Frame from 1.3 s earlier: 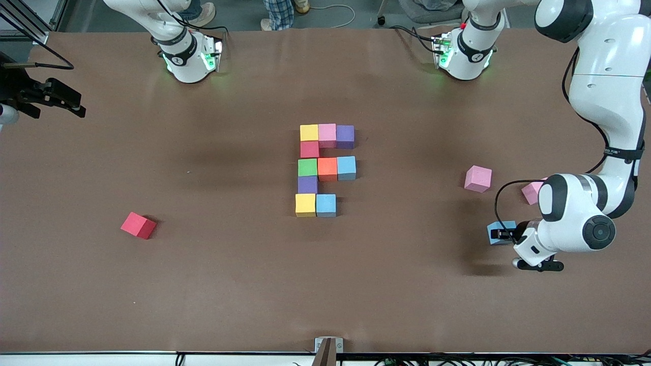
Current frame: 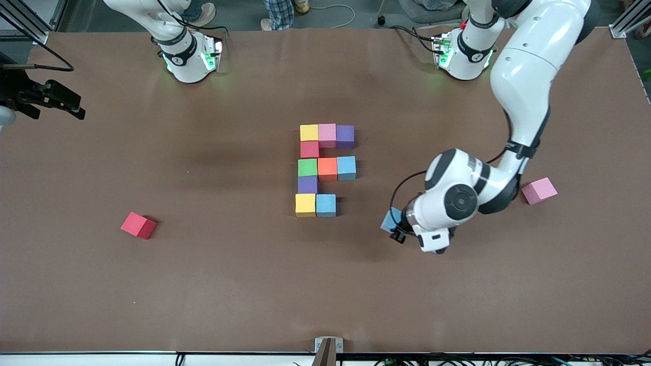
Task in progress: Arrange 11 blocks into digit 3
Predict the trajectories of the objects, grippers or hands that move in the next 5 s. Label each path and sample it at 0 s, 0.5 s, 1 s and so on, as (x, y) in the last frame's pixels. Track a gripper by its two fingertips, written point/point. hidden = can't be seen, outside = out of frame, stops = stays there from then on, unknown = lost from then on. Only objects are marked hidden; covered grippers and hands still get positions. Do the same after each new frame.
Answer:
light blue block: (393, 222) (363, 216) (350, 211) (348, 209) stops
robot's left gripper: (397, 228)/(404, 213) (365, 222)/(366, 206) (354, 215)/(352, 199) (355, 214)/(353, 199) (353, 215)/(352, 199) (351, 215)/(351, 200) (350, 215)/(351, 199) (348, 221)/(350, 195) (384, 221)/(396, 193) (451, 207)/(479, 188) (507, 173)/(548, 163)
robot's right gripper: (42, 116)/(83, 116) (40, 118)/(82, 118) (44, 116)/(86, 115) (42, 116)/(84, 116) (42, 116)/(85, 115) (51, 116)/(94, 114) stops

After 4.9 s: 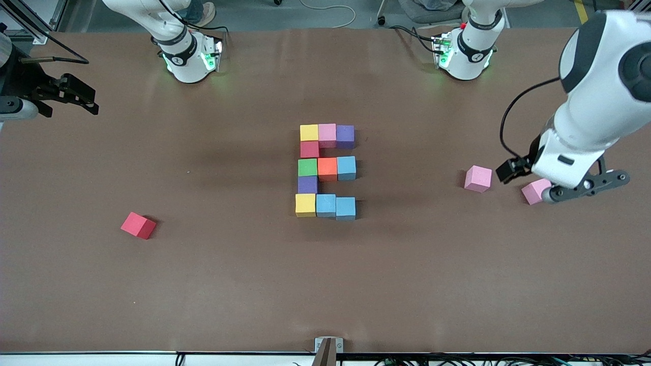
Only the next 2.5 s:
robot's left gripper: (504, 179)/(543, 168) (546, 139)/(590, 134) (541, 123)/(584, 119) (537, 123)/(580, 119) (536, 122)/(579, 119) unknown

